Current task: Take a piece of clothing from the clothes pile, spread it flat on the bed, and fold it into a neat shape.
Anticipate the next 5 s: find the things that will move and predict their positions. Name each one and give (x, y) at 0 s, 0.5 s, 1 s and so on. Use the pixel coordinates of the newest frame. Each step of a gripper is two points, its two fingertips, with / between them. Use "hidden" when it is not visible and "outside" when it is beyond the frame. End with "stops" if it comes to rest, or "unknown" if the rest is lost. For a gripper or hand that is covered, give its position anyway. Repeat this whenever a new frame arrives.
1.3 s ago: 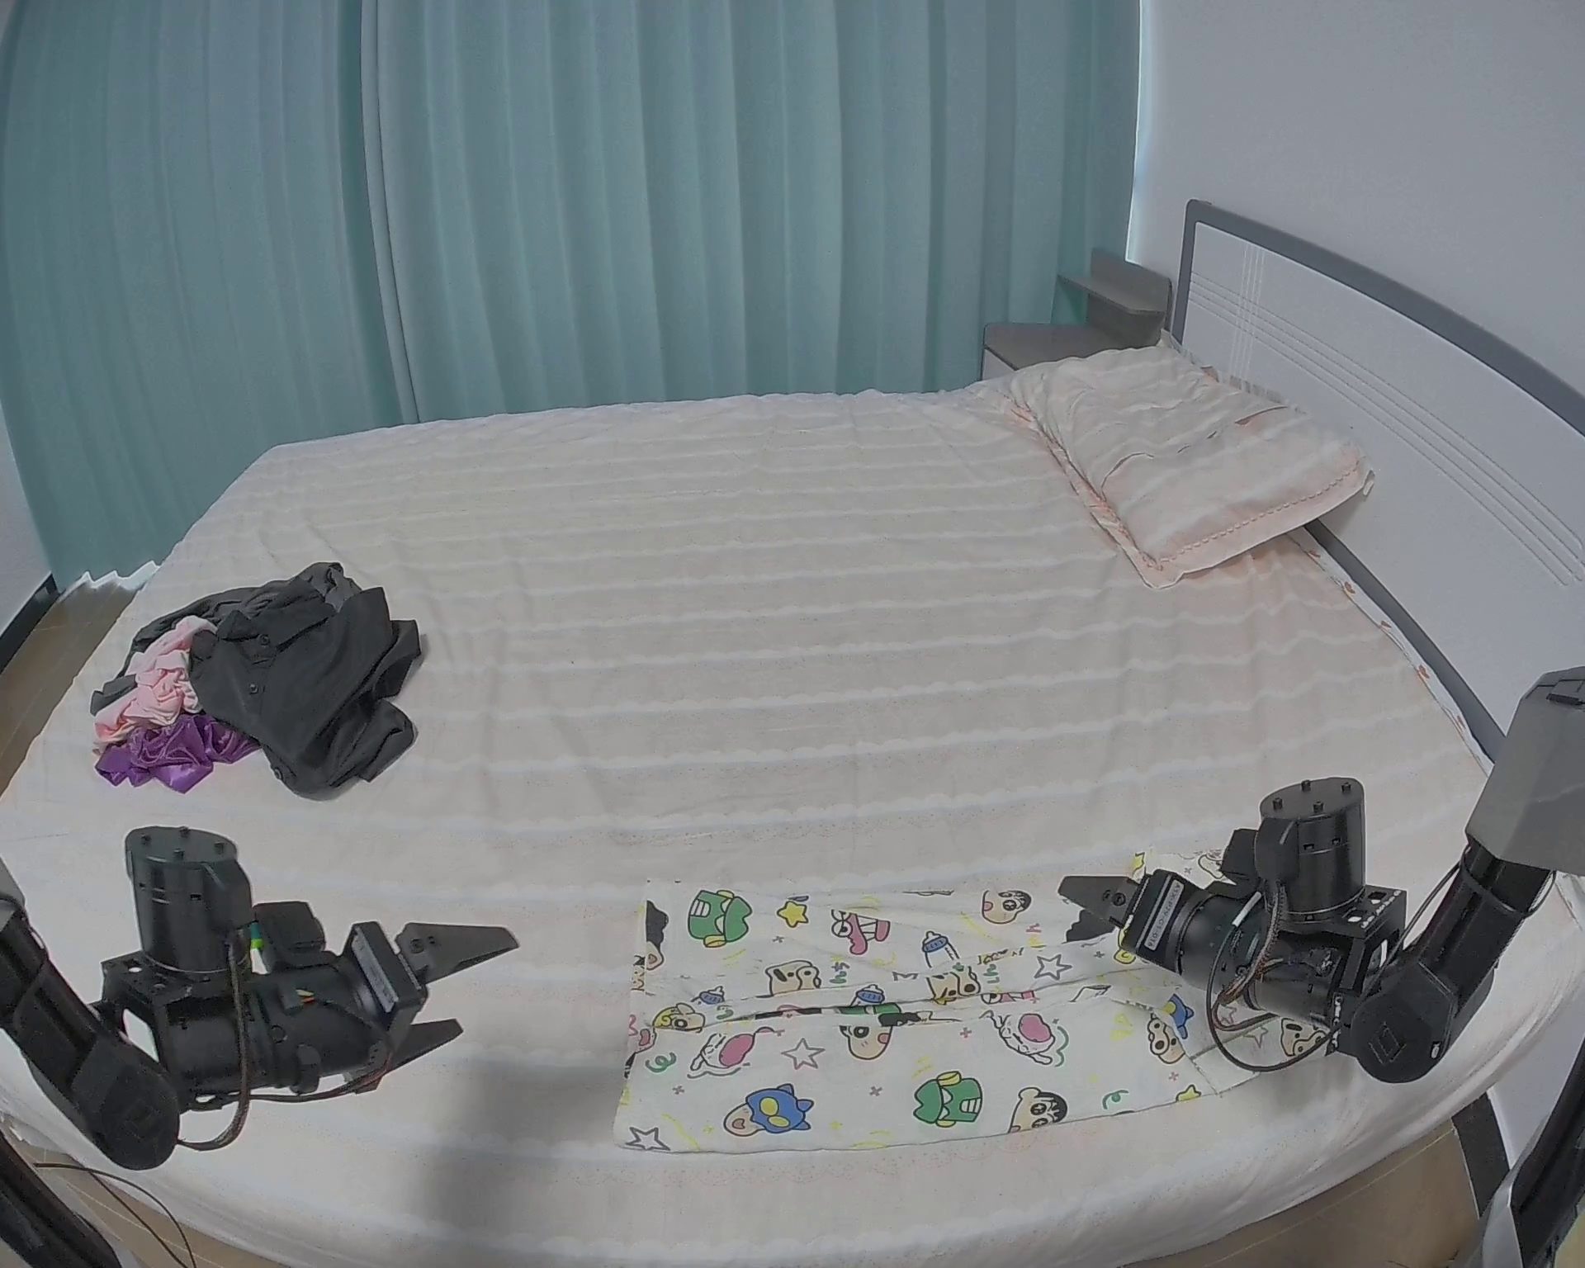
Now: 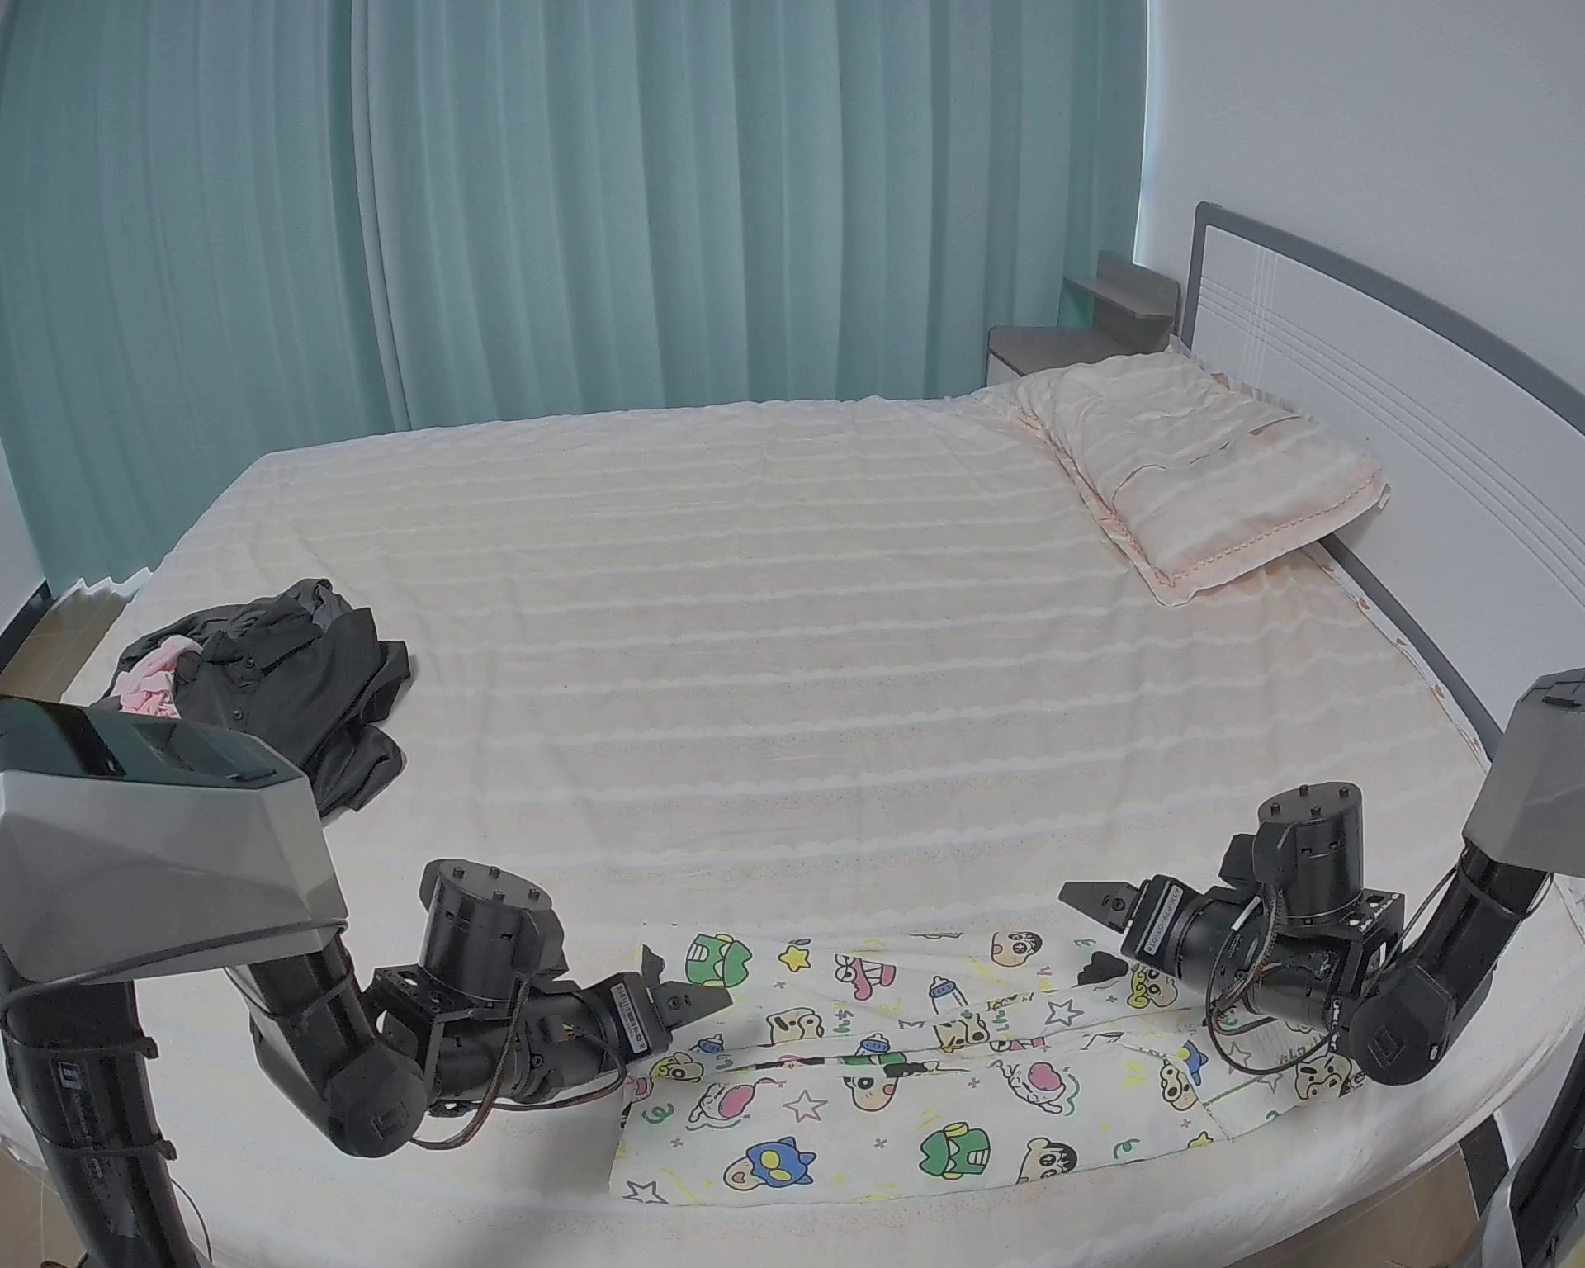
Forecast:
white cartoon-print garment: (986, 1055) (986, 1055) (986, 1055) (984, 1054) (974, 1041) (958, 1021) (968, 1036) (983, 1050) stops
robot's left gripper: (624, 1041)/(722, 999) (634, 1035)/(735, 1002) (675, 1025)/(682, 1023) (669, 951)/(673, 949) (689, 852)/(693, 851) (695, 784)/(699, 783) (675, 820)/(679, 820) (639, 923)/(643, 923) (628, 1014)/(632, 1015) (622, 1065)/(627, 1066) (566, 1062)/(672, 1086)
robot's right gripper: (1068, 891)/(1152, 936) (1068, 891)/(1152, 936) (1073, 892)/(1156, 937) (1073, 896)/(1156, 941) (1077, 905)/(1159, 950) (1072, 922)/(1155, 965) (1070, 927)/(1154, 969) (1118, 898)/(1202, 940) (1178, 908)/(1265, 935) (1181, 962)/(1273, 977) (1193, 982)/(1287, 990)

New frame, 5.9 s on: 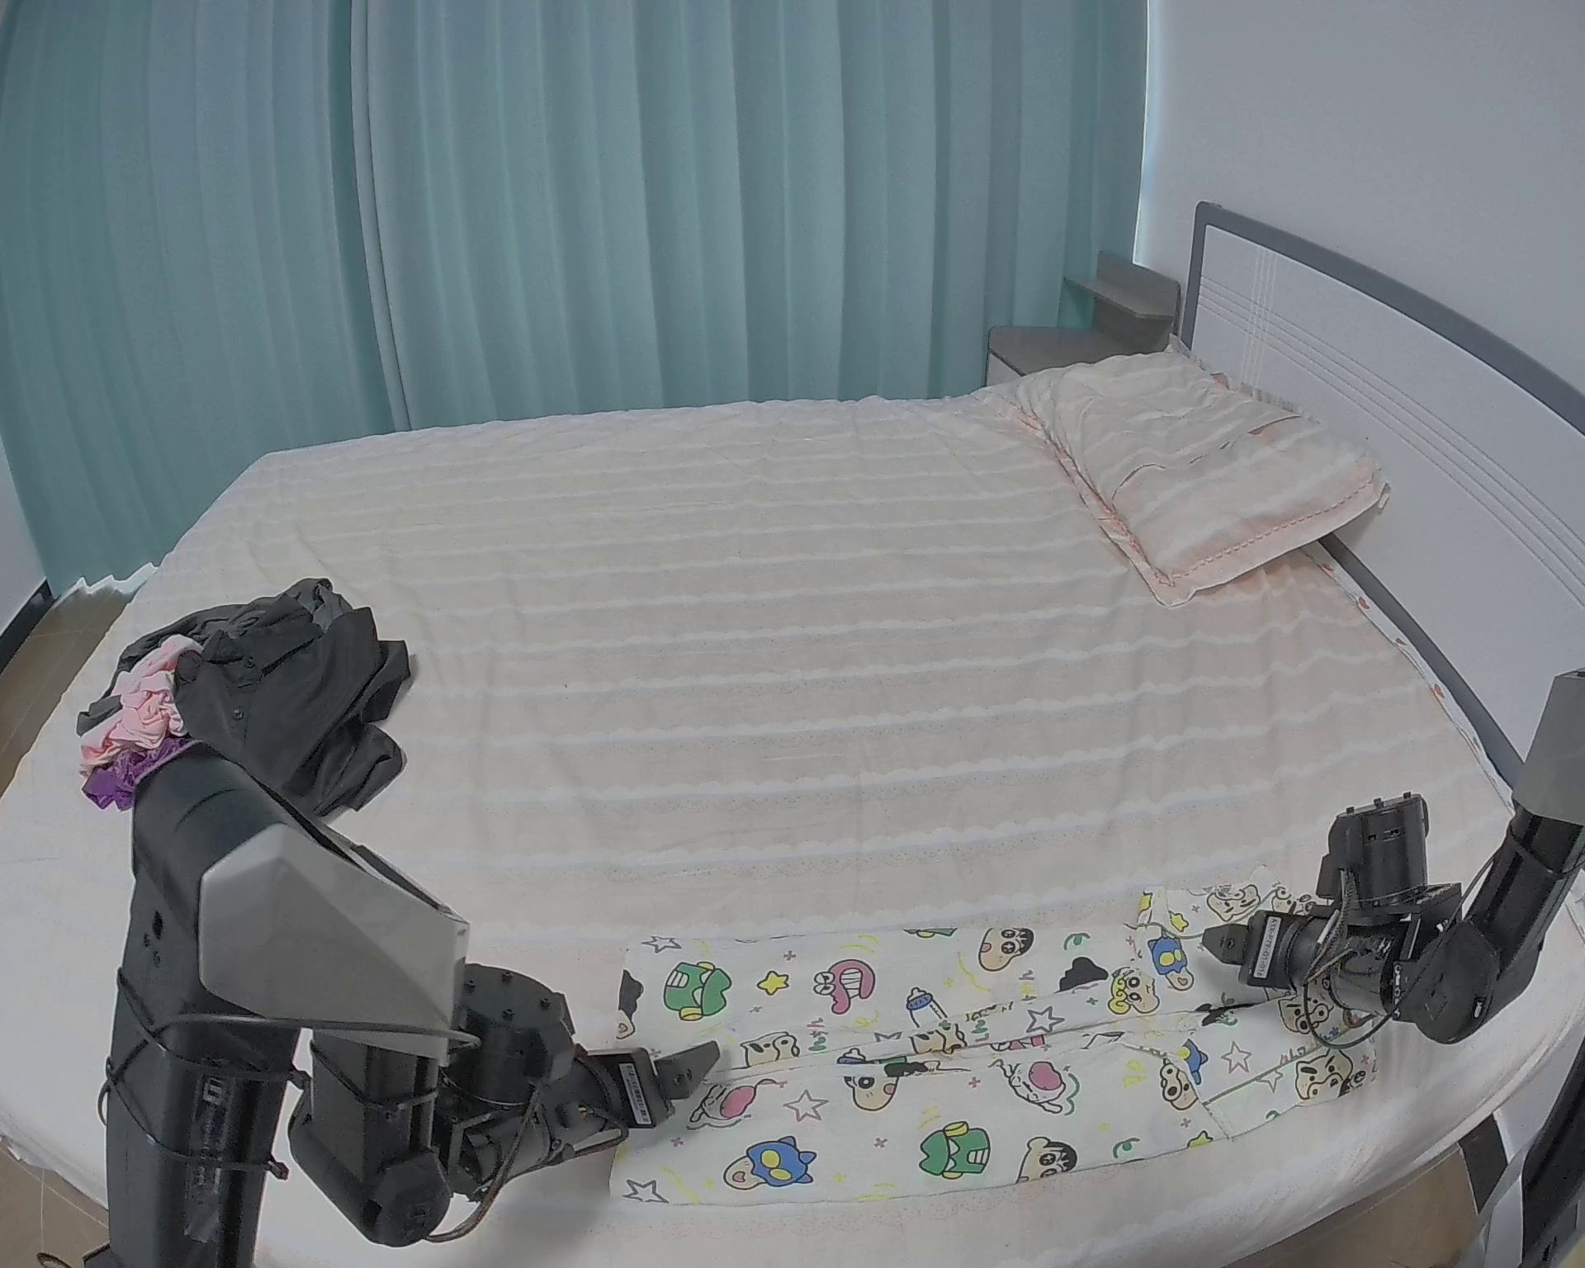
white cartoon-print garment: (986, 1055) (986, 1055) (982, 1053) (947, 1048) (874, 1041) (720, 1026) (663, 1019) (733, 1023) (830, 1030) stops
robot's left gripper: (600, 1055)/(708, 1047) (625, 1071)/(729, 1071) (675, 1067)/(682, 1067) (614, 1026)/(620, 1025) (494, 986)/(499, 984) (321, 906)/(324, 903) (270, 855)/(273, 852) (496, 877)/(502, 875) (824, 856)/(832, 854) (894, 882)/(902, 880) (831, 900)/(971, 855)
robot's right gripper: (1210, 936)/(1305, 949) (1209, 918)/(1304, 934) (1213, 901)/(1306, 920) (1215, 892)/(1308, 912) (1215, 891)/(1308, 911) (1215, 890)/(1308, 910) (1214, 891)/(1307, 911) (1212, 894)/(1306, 913) (1211, 897)/(1304, 916) stops

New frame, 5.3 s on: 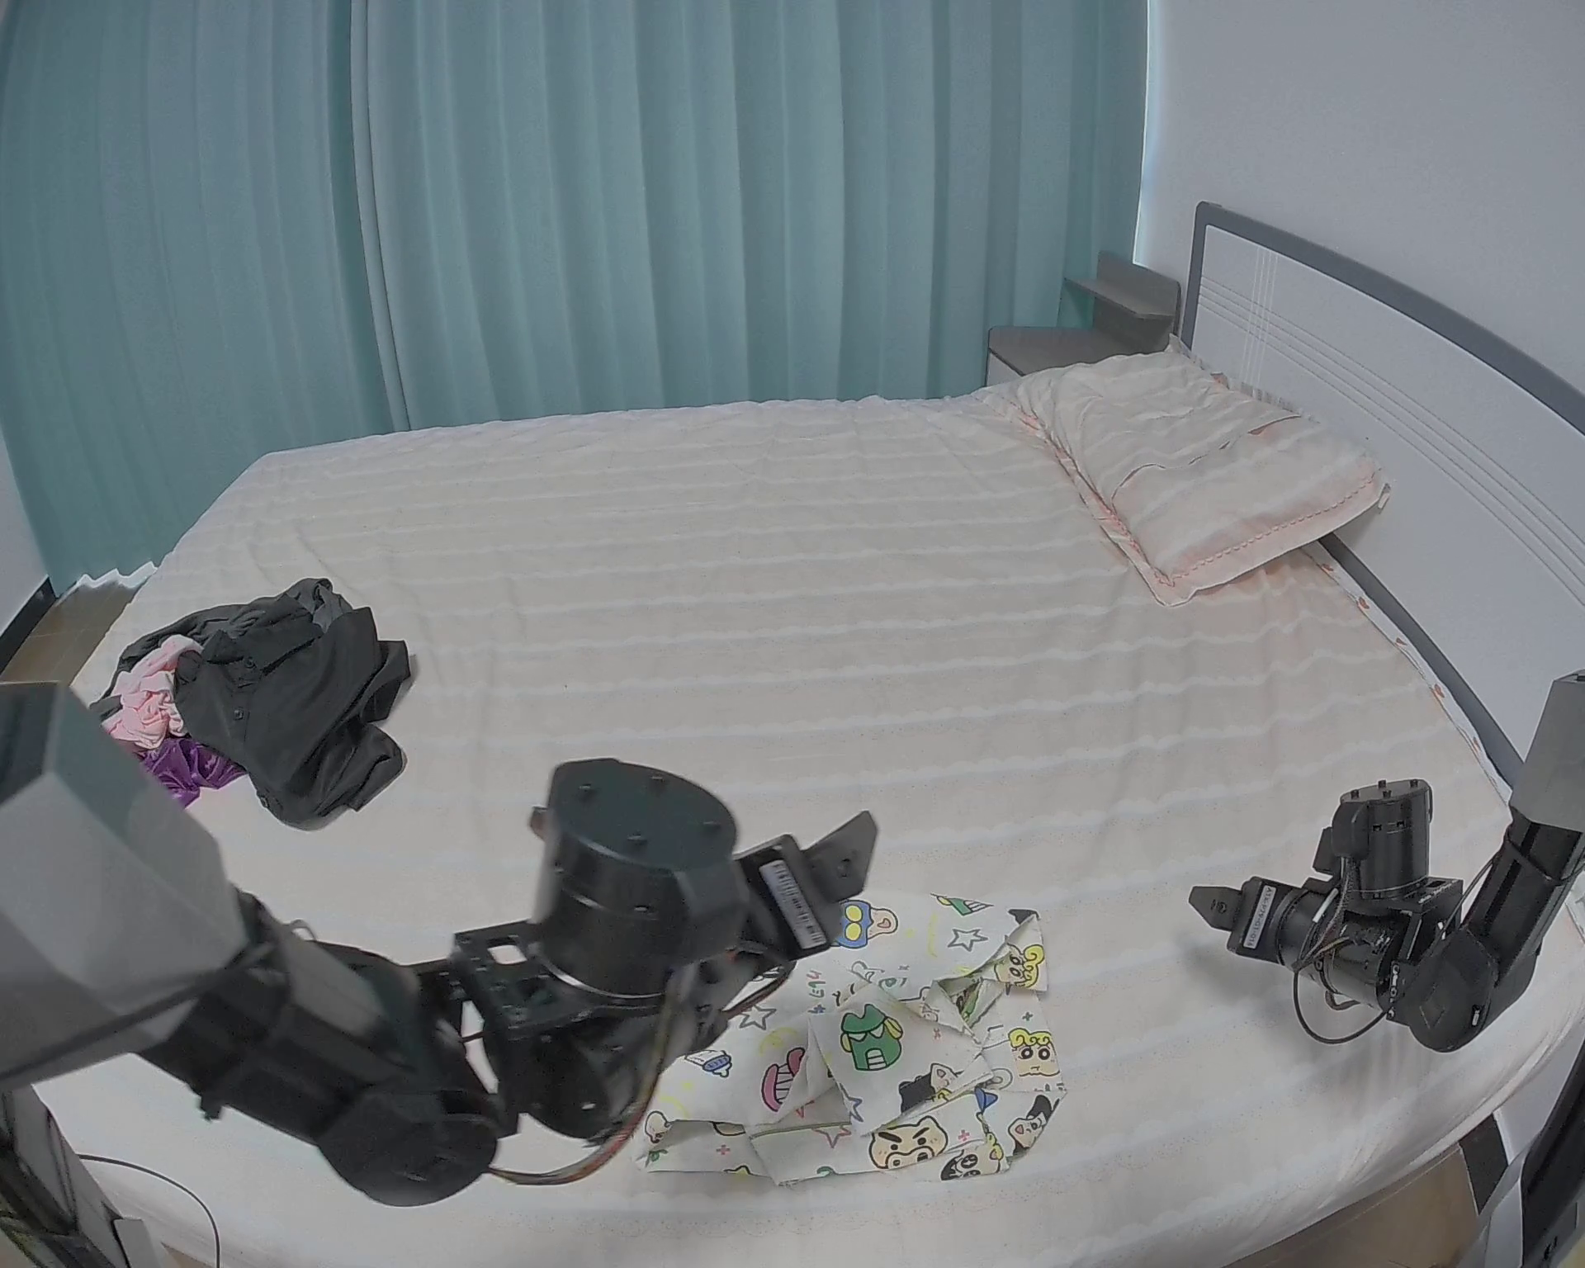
white cartoon-print garment: (842, 1035) (838, 1023) (835, 1001) (880, 996) (897, 1003) stops
robot's left gripper: (720, 884)/(862, 827) (553, 992)/(635, 897) (504, 995)/(559, 883) (473, 983)/(515, 867) (472, 994)/(514, 880) (471, 994)/(514, 881) (474, 1000)/(518, 887) (478, 1005)/(523, 894) (482, 1015)/(528, 905) (488, 1028)/(534, 919) (489, 1033)/(536, 925)
robot's right gripper: (1198, 895)/(1290, 918) (1096, 883)/(1187, 921) (948, 892)/(1051, 935) (898, 930)/(1012, 960) (919, 933)/(1032, 955) (1003, 910)/(1008, 911) (1045, 834)/(1049, 835) (1022, 778)/(1111, 822) (1060, 841)/(1155, 887) (938, 1035)/(1059, 1033) (895, 1075)/(1020, 1055)

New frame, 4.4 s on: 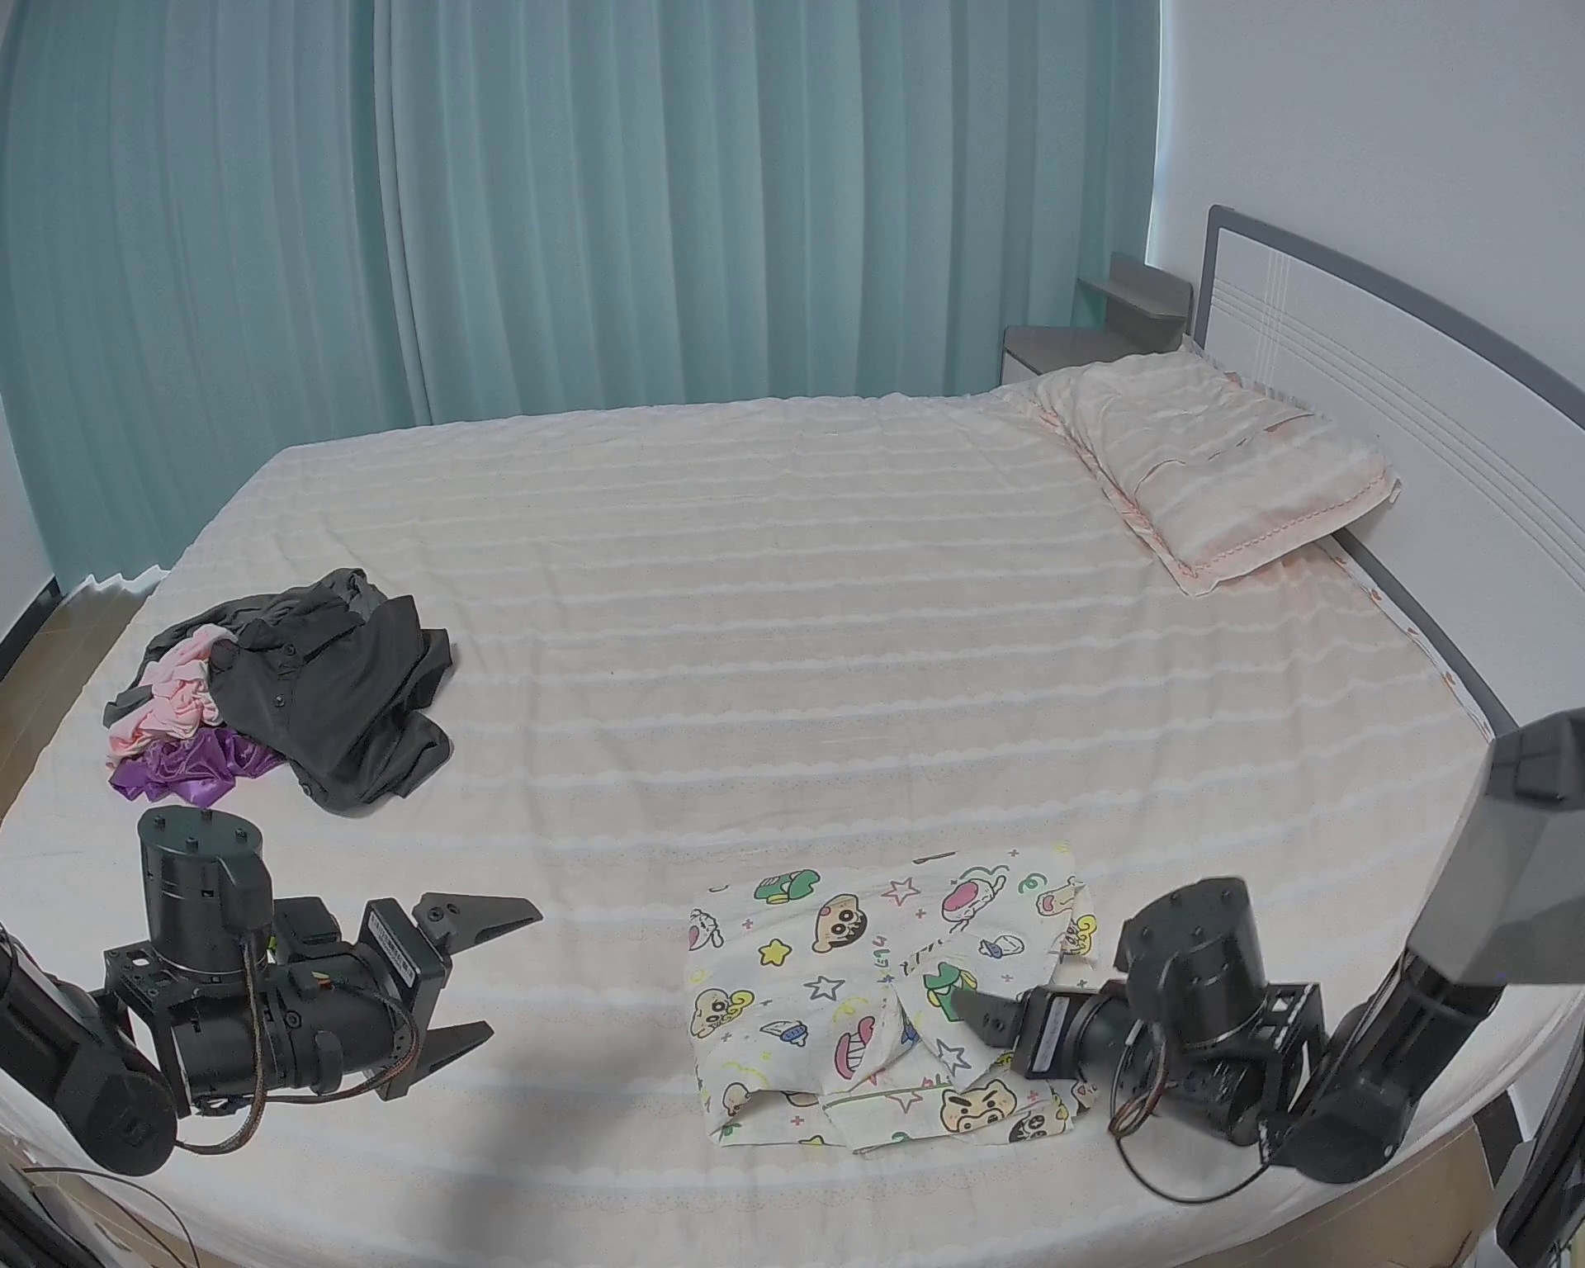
robot's right gripper: (960, 995)/(1077, 1003) (905, 1079)/(1029, 1061) (881, 1067)/(993, 1050) (966, 1050)/(972, 1049) (1059, 1018)/(1064, 1015) (1101, 968)/(1106, 965) (1124, 1044)/(1129, 1040) (1085, 1091)/(1182, 1014) (1017, 929)/(1117, 912) (1006, 898)/(1099, 896) (1055, 870)/(1059, 870)

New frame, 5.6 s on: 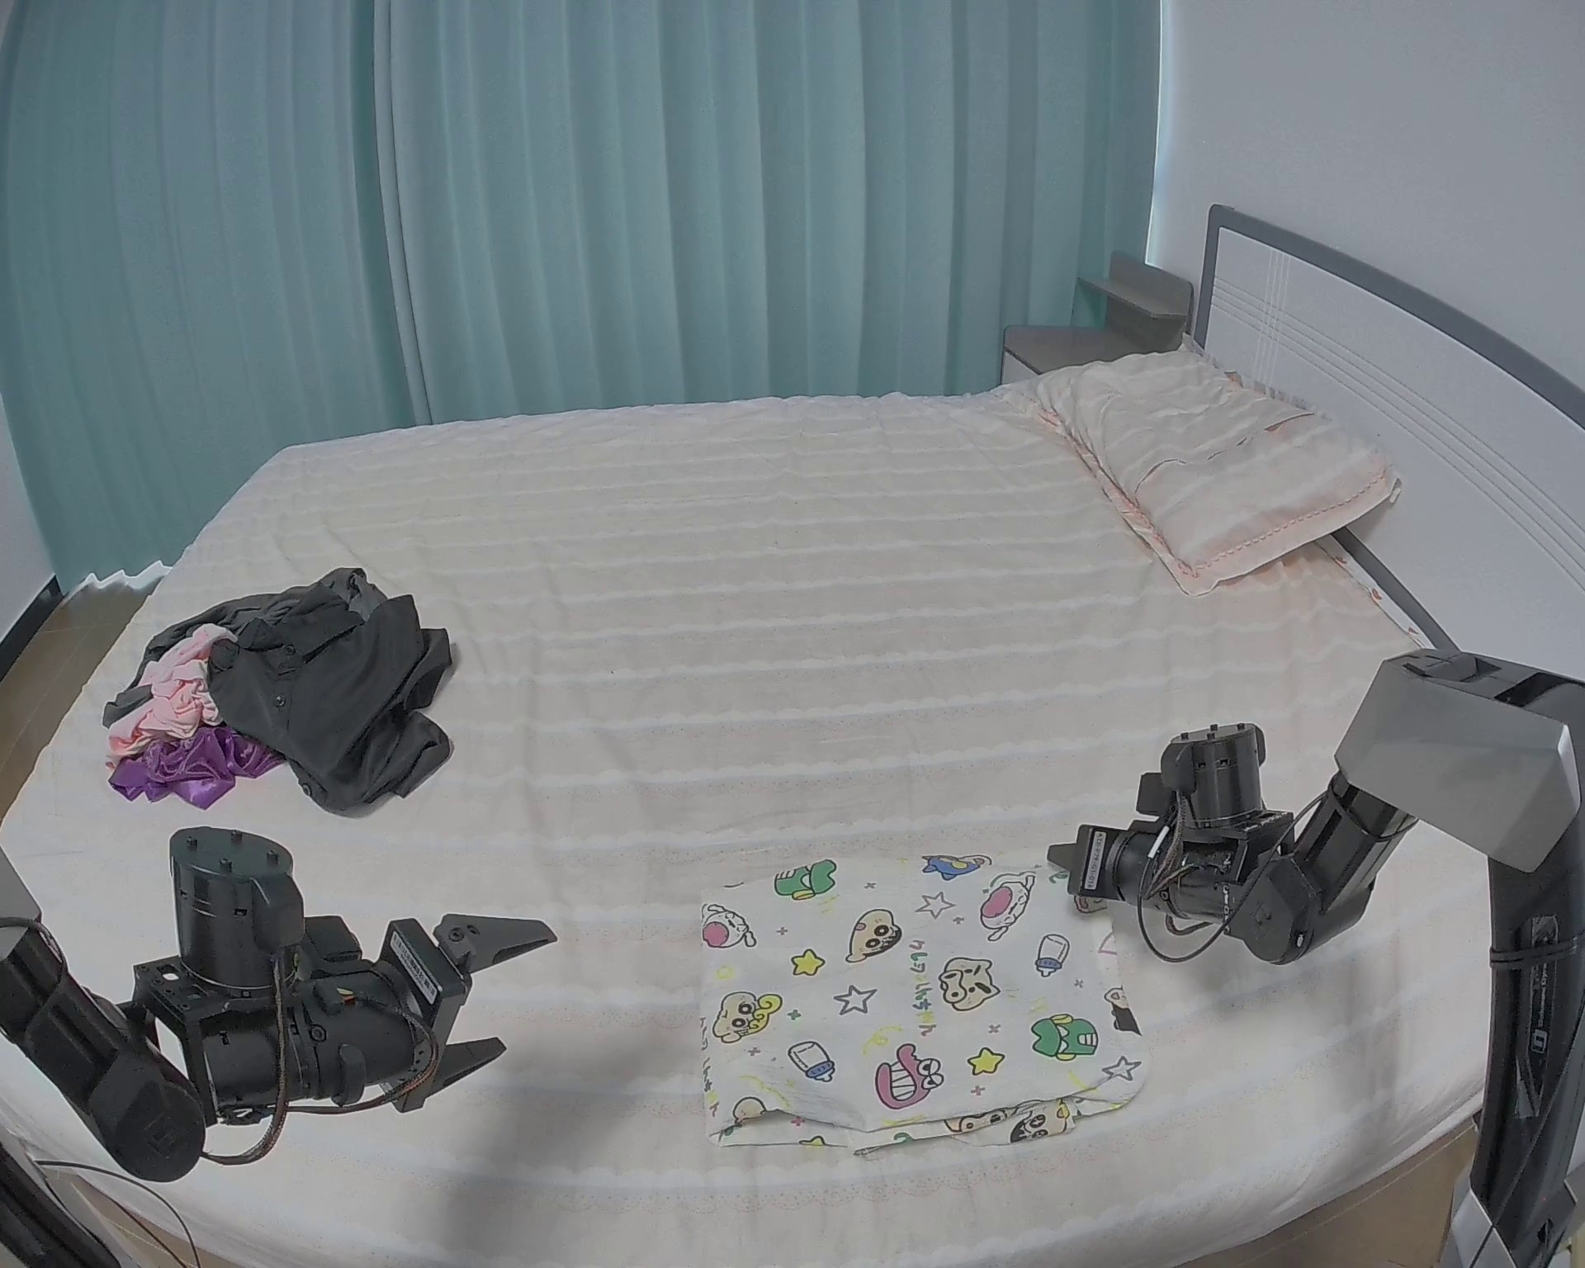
robot's left gripper: (499, 1042)/(548, 938) (553, 1042)/(616, 945) (647, 1026)/(755, 986) (692, 1026)/(799, 993) (750, 1004)/(760, 1001) (743, 1001)/(753, 998) (726, 1004)/(736, 1001) (715, 1019)/(725, 1015) (709, 1026)/(719, 1023) (708, 1030)/(718, 1026) (662, 1045)/(771, 1003)
robot's right gripper: (1056, 851)/(1083, 855) (1046, 902)/(1135, 915) (1010, 961)/(1100, 965) (965, 981)/(1056, 984) (996, 997)/(1004, 997) (997, 995)/(1002, 995) (996, 991)/(1001, 991) (994, 991)/(999, 991) (995, 994)/(1000, 994) (998, 995)/(1003, 995) (984, 1000)/(1075, 1000)

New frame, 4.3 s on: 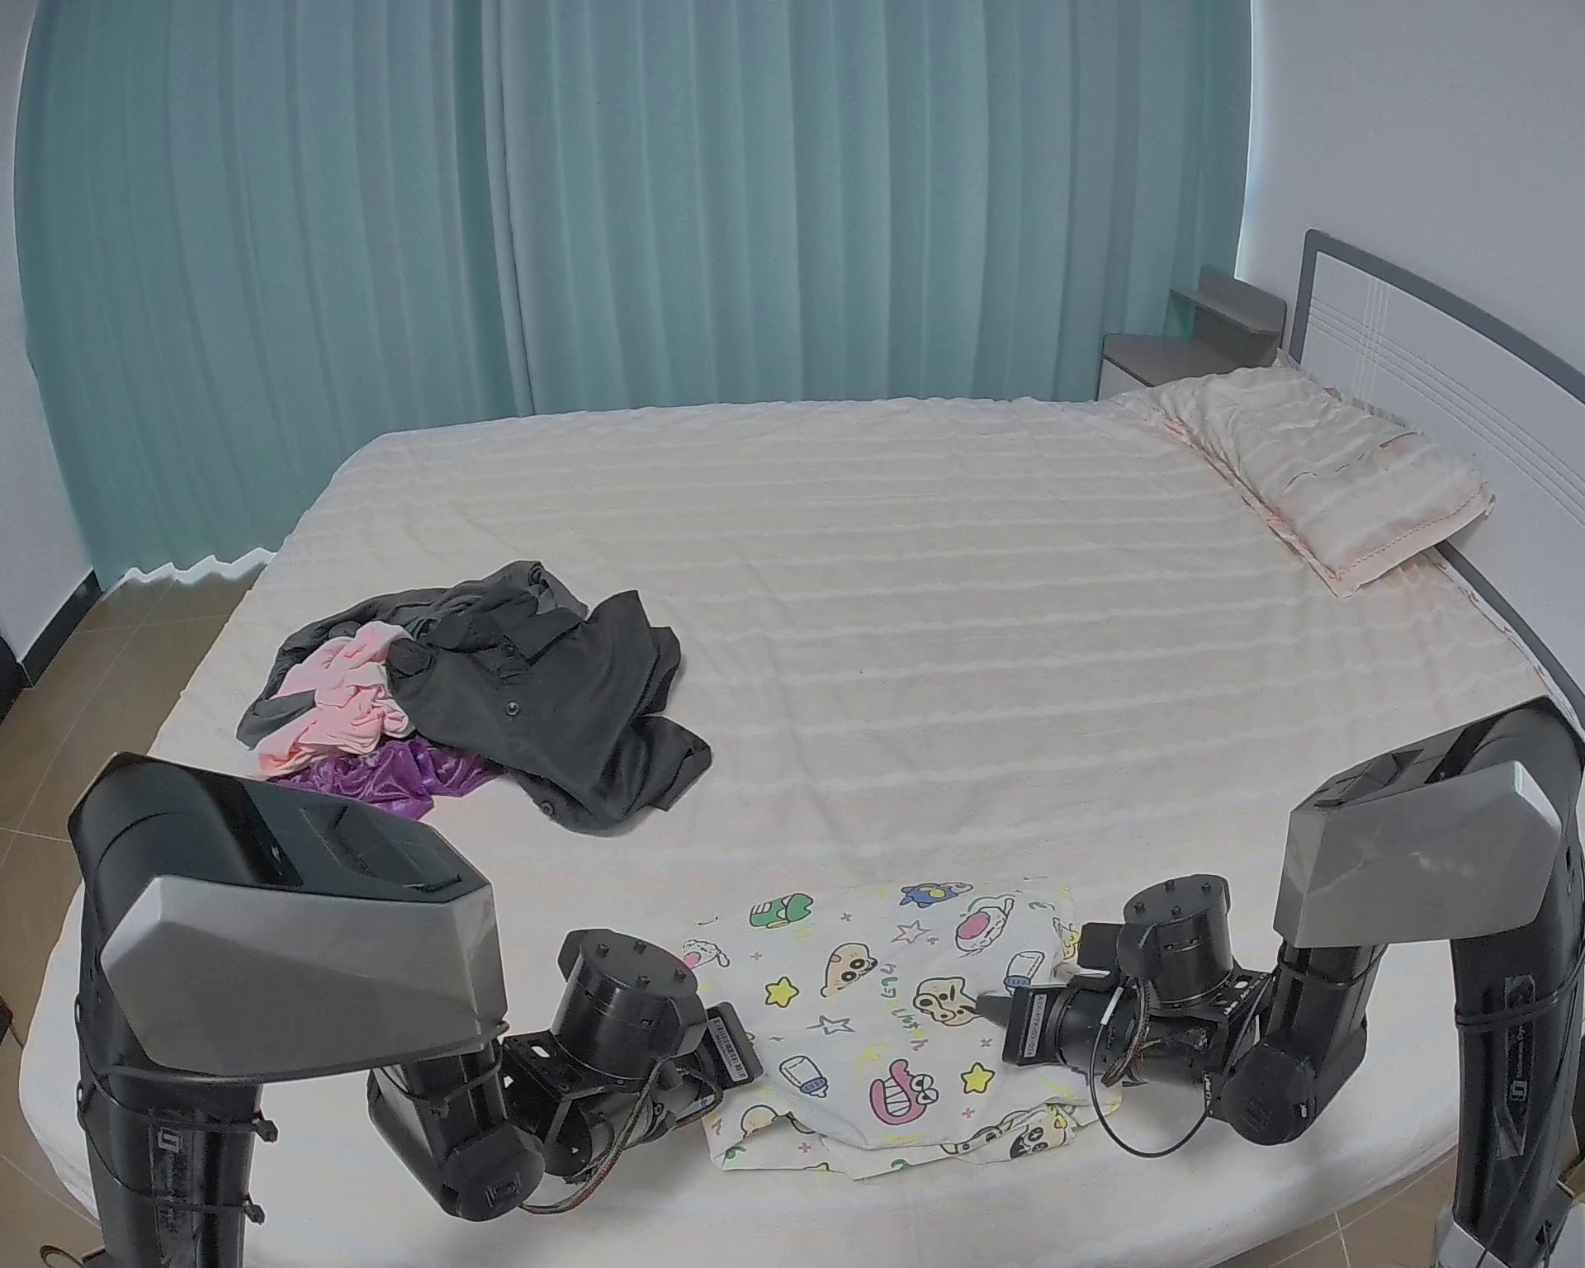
robot's left gripper: (708, 1028)/(718, 1025) (670, 1046)/(762, 1011) (650, 996)/(760, 945) (593, 976)/(689, 897) (582, 983)/(678, 905) (584, 995)/(680, 919) (583, 994)/(679, 917) (581, 993)/(677, 916) (578, 992)/(673, 914) (578, 993)/(672, 916) (582, 1007)/(678, 933)
robot's right gripper: (996, 994)/(1002, 994) (989, 1006)/(1031, 1005) (1049, 1007)/(1138, 1005) (1055, 1069)/(1133, 1058) (1100, 1094)/(1105, 1093) (1096, 1095)/(1137, 1085) (1089, 988)/(1179, 974) (1020, 916)/(1107, 923) (1007, 891)/(1085, 904) (1061, 873)/(1065, 874) (1068, 866)/(1077, 869)

